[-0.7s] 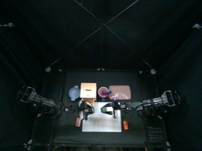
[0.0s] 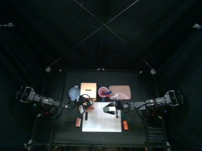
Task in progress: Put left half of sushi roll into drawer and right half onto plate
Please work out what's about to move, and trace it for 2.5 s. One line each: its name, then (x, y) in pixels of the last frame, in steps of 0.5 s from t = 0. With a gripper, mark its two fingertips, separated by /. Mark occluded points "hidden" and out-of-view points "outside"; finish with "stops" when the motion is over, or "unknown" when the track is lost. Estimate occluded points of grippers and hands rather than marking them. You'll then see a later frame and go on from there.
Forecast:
left gripper: (92, 105)/(90, 103) (91, 105)/(89, 102) (90, 105)/(89, 101) (90, 104)/(88, 99) stops
right gripper: (104, 109)/(104, 111) (105, 108)/(105, 110) (106, 106)/(106, 109) (108, 104)/(108, 106) (113, 97)/(113, 99) (116, 92)/(118, 94)

